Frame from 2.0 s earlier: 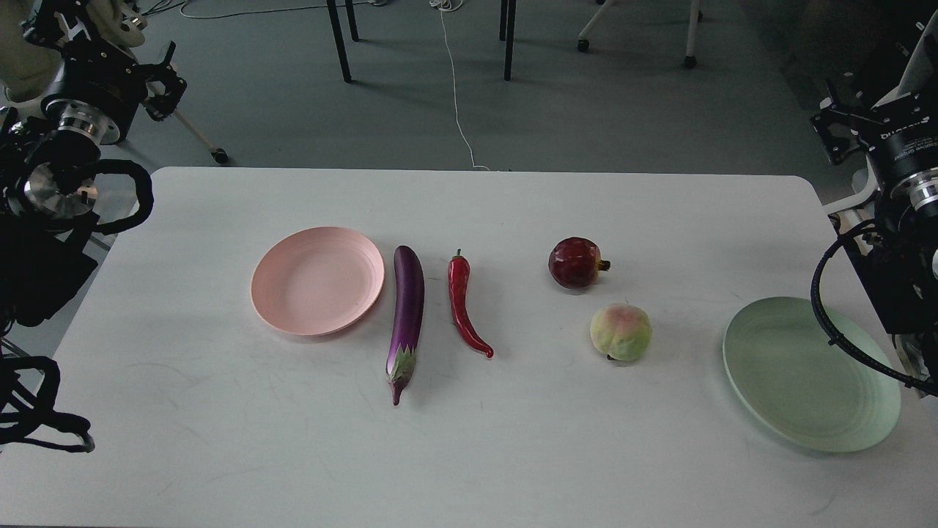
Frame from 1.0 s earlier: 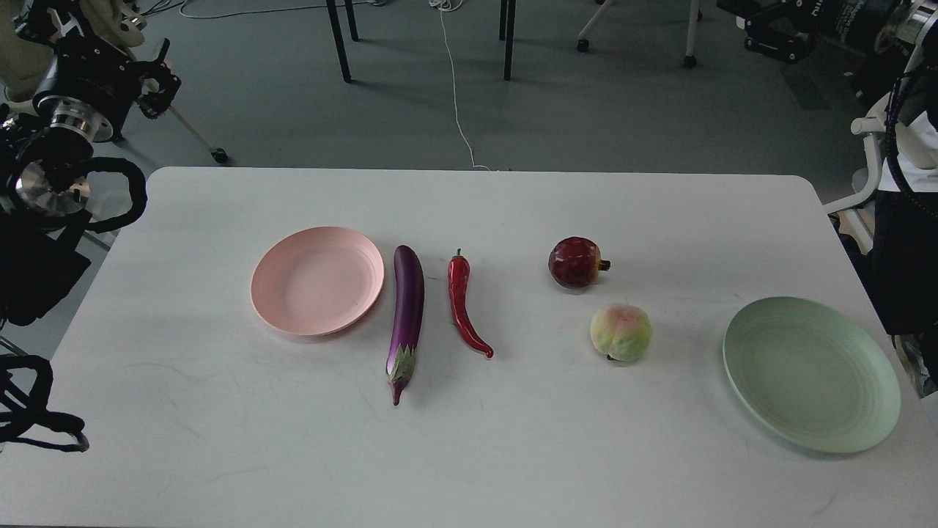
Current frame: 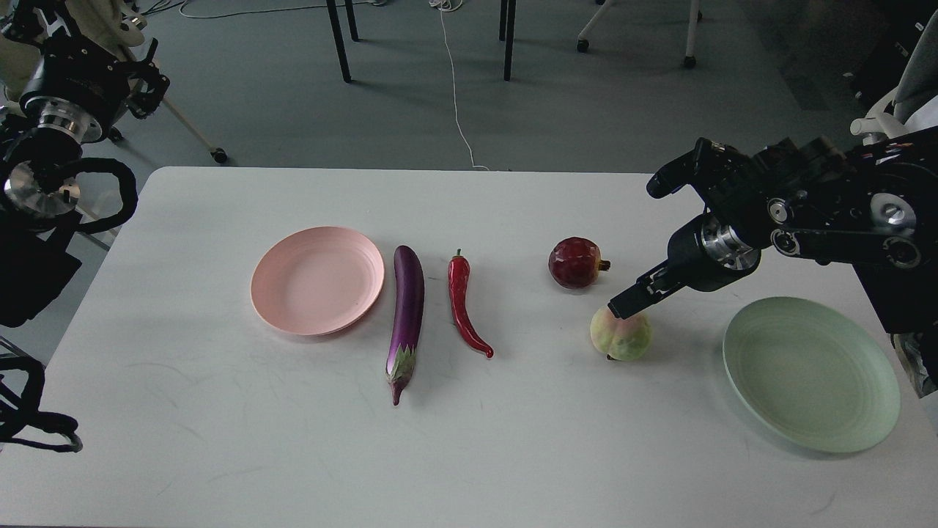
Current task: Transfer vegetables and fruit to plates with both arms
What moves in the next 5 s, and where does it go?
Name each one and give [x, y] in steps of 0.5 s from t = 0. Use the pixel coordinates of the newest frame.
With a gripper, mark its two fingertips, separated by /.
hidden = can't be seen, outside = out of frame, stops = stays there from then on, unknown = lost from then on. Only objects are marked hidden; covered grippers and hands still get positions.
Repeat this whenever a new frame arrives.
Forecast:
green-pink peach: [621, 333] [621, 333] [619, 336] [640, 291] [775, 315] [823, 389] [826, 397] stops
robot's left gripper: outside/[152, 38] outside/[149, 43] outside/[148, 51] [69, 1]/[144, 54] outside/[127, 52] [55, 13]/[130, 65] [57, 15]/[132, 67] [57, 17]/[131, 69] [56, 17]/[130, 69] [47, 16]/[123, 68] [45, 16]/[121, 69]
robot's right gripper: [614, 311]/[660, 282] [596, 328]/[639, 299] [598, 342]/[631, 319] [622, 295]/[648, 280] [755, 314]/[785, 302] [807, 400]/[844, 388] [800, 397]/[853, 380] [720, 302]/[770, 280] [579, 256]/[623, 226] [557, 271]/[598, 242] [550, 270]/[592, 242]

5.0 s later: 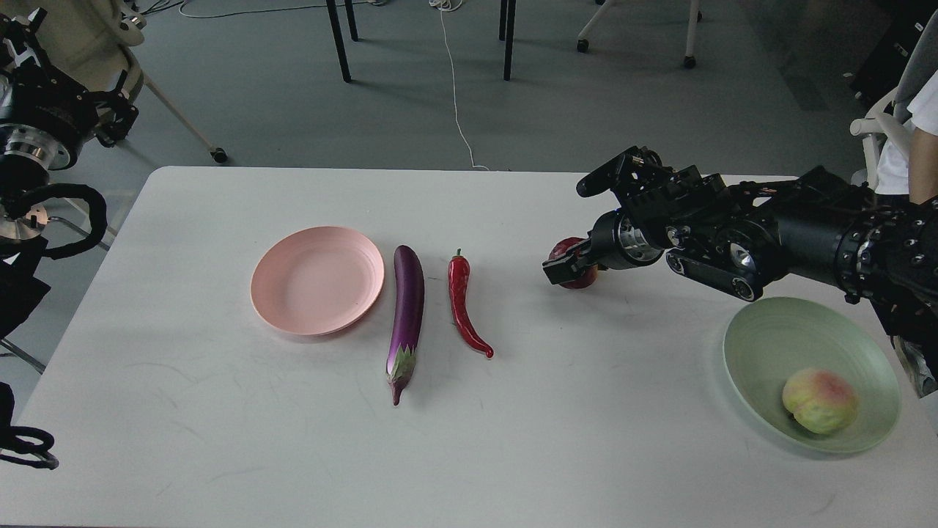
dark red pomegranate: [575, 263] [566, 271] [567, 271] [677, 305] [788, 338] [786, 346] [781, 329] [781, 327] [780, 326] [787, 325] [788, 324]
robot's left gripper: [45, 16]/[121, 69] [35, 20]/[111, 73] [27, 22]/[104, 74] [25, 19]/[102, 73] [25, 19]/[102, 73] [21, 17]/[99, 71] outside/[134, 49] [273, 25]/[268, 86] [368, 295]/[325, 280] [400, 343]/[359, 316] [430, 350]/[389, 322]
robot's right gripper: [549, 270]/[591, 242] [542, 278]/[579, 253] [552, 270]/[579, 252] [692, 251]/[725, 240] [781, 335]/[819, 324] [779, 327]/[834, 314] [714, 163]/[760, 179] [688, 42]/[678, 106] [788, 90]/[727, 141] [829, 131]/[763, 177] [831, 133]/[765, 178]

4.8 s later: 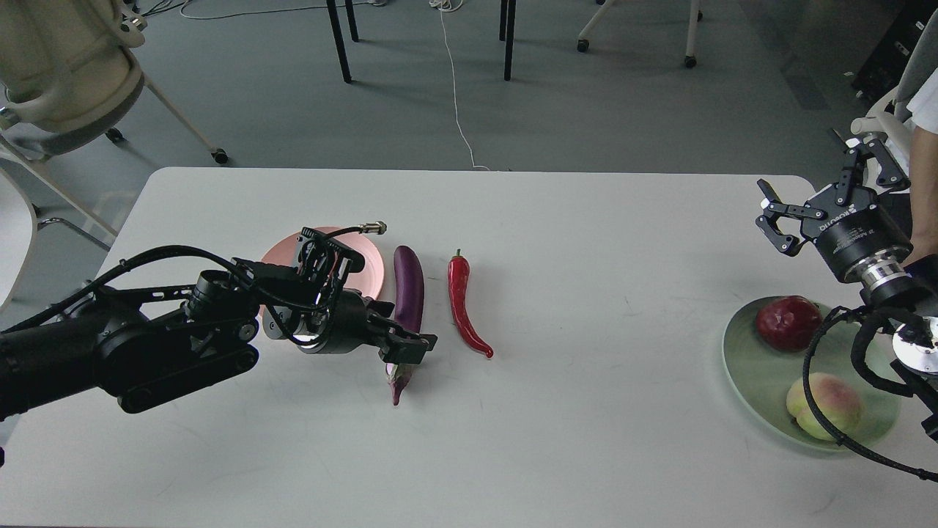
purple eggplant: [406, 321] [413, 313] [421, 305] [378, 290] [311, 271] [311, 277] stops
red chili pepper: [463, 305] [467, 305] [471, 305] [472, 305] [472, 305] [472, 305] [472, 305] [472, 305] [473, 304] [453, 274] [344, 267]
robot's left gripper: [430, 349]/[390, 321] [430, 349]/[397, 327] [418, 343]/[402, 333] [401, 275]/[385, 268] [325, 297]/[287, 286] [325, 280]/[284, 268] [469, 268]/[430, 248] [496, 314]/[459, 292] [476, 317]/[461, 308] [459, 285]/[454, 282] [320, 269]/[310, 264]
robot's right gripper: [828, 133]/[763, 178] [835, 132]/[770, 179] [844, 129]/[778, 176] [848, 126]/[782, 173] [842, 128]/[777, 175] [849, 125]/[782, 173] [869, 124]/[800, 171] stops

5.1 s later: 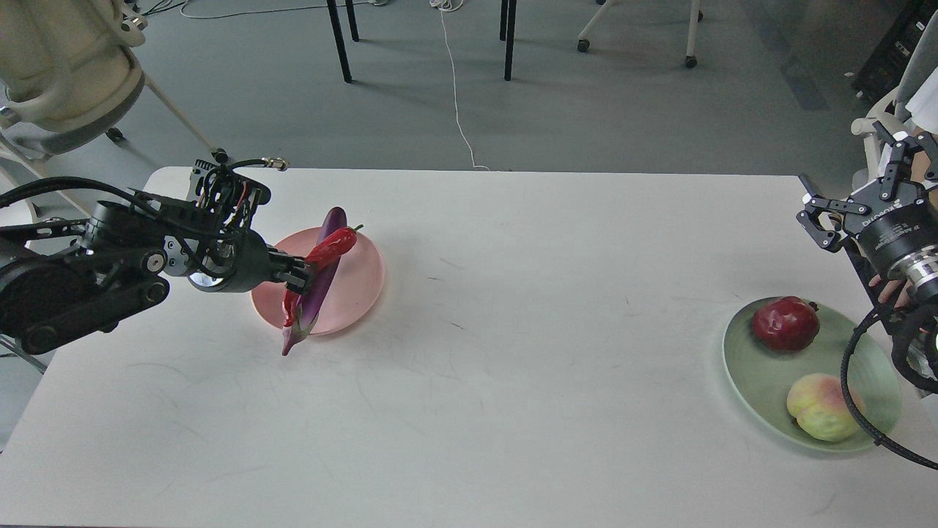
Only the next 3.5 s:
red chili pepper: [312, 267] [312, 273] [302, 256] [285, 265] [287, 272] stops
robot's left gripper: [308, 283]/[298, 279] [310, 288]/[298, 283] [303, 267]/[291, 263] [281, 265]/[266, 261] [294, 252]/[242, 246] [311, 54]/[304, 114] [243, 20]/[297, 79] unknown
robot's right gripper: [874, 126]/[804, 173] [877, 123]/[807, 170] [876, 122]/[806, 170] [874, 123]/[805, 170] [876, 123]/[807, 171] [908, 104]/[833, 152] [908, 96]/[827, 136] unknown

